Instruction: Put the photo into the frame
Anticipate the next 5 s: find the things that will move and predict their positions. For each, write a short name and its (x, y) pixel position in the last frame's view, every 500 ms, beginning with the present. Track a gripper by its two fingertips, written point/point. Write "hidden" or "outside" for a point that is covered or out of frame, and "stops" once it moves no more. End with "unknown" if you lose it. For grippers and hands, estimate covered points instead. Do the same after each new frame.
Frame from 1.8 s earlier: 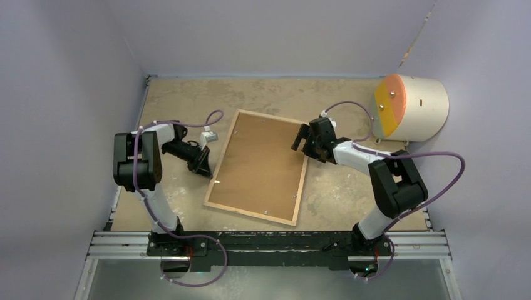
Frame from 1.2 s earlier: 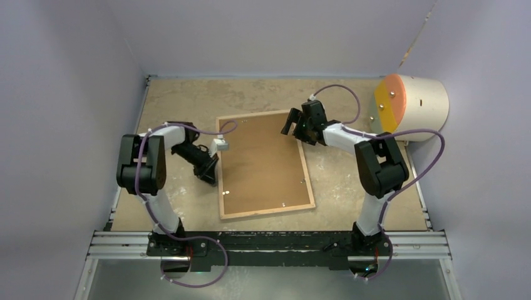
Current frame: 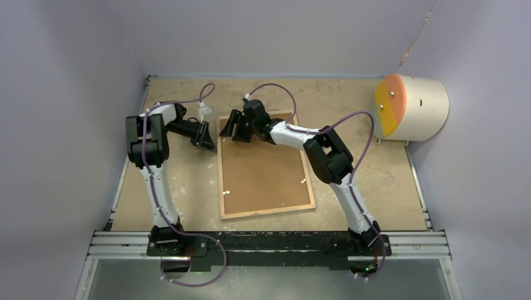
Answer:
robot's left gripper: (217, 149)/(218, 149) (217, 149)/(218, 149) (217, 149)/(218, 149) (217, 149)/(218, 149) (217, 150)/(217, 150) (214, 163)/(216, 165) (219, 174)/(220, 176) (227, 190)/(229, 195) (213, 148)/(215, 159) (189, 138)/(192, 140) (198, 150)/(199, 151)
robot's right gripper: (221, 135)/(232, 138) (217, 137)/(227, 141) (215, 137)/(225, 141) (214, 136)/(223, 140) (217, 136)/(228, 142) (281, 105)/(296, 117) (284, 120)/(301, 129) (246, 107)/(262, 112) (263, 101)/(282, 107) (292, 151)/(312, 159) (295, 173)/(313, 183)

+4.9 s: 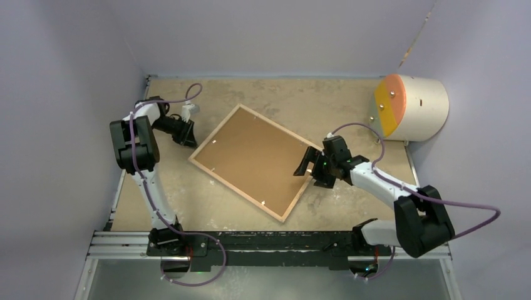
robot's left gripper: (197, 147)/(199, 148) (204, 174)/(205, 175) (204, 167)/(206, 168) (207, 169)/(209, 169) (208, 169)/(209, 169) (208, 169)/(209, 169) (208, 169)/(209, 169) (208, 169)/(209, 169) (206, 166)/(208, 167) (198, 158)/(203, 163) (193, 160)/(200, 168)
robot's right gripper: (295, 173)/(314, 183) (303, 152)/(322, 162) (274, 137)/(290, 142) (225, 158)/(240, 161) (211, 165)/(225, 168) (206, 163)/(220, 167) (204, 163)/(217, 167) (203, 164)/(215, 167) (213, 162)/(230, 159) (246, 198)/(258, 184) (251, 200)/(256, 193)

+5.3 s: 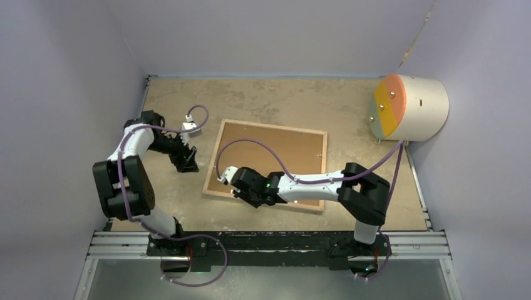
white wooden picture frame: (269, 163) (264, 157) (261, 151) (259, 147) (258, 143) (257, 141) (255, 138) (252, 130) (251, 114) (289, 97) (291, 103)
robot's left gripper: (193, 156)/(199, 169) (191, 150)/(193, 176) (199, 138)/(196, 161) (208, 137)/(207, 143) (207, 133)/(206, 139) (207, 133)/(206, 139) (207, 128)/(206, 139) (187, 92)/(197, 118) (154, 68)/(178, 89) (169, 90)/(187, 108) (178, 105)/(192, 122)
robot's right gripper: (251, 199)/(253, 196) (235, 182)/(237, 179) (230, 165)/(232, 163) (229, 156)/(236, 148) (246, 169)/(259, 145) (252, 162)/(261, 139) (253, 150)/(255, 144) (239, 130)/(242, 125) (241, 106)/(245, 102) (293, 71)/(297, 71) (303, 78)/(307, 79)

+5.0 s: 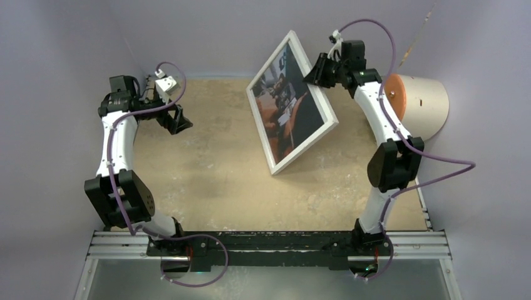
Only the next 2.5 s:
white wooden picture frame: (290, 104) (268, 140) (265, 147) stops
robot's left gripper: (178, 107)/(192, 123) (178, 123)/(193, 136) (180, 129)/(194, 141) (180, 131)/(196, 141) (186, 141)/(203, 146) (186, 138)/(205, 143)
robot's right gripper: (303, 82)/(307, 82) (296, 137)/(299, 139) (292, 145)/(303, 152) (306, 140)/(325, 147) (346, 137)/(369, 145) (348, 139)/(371, 148)

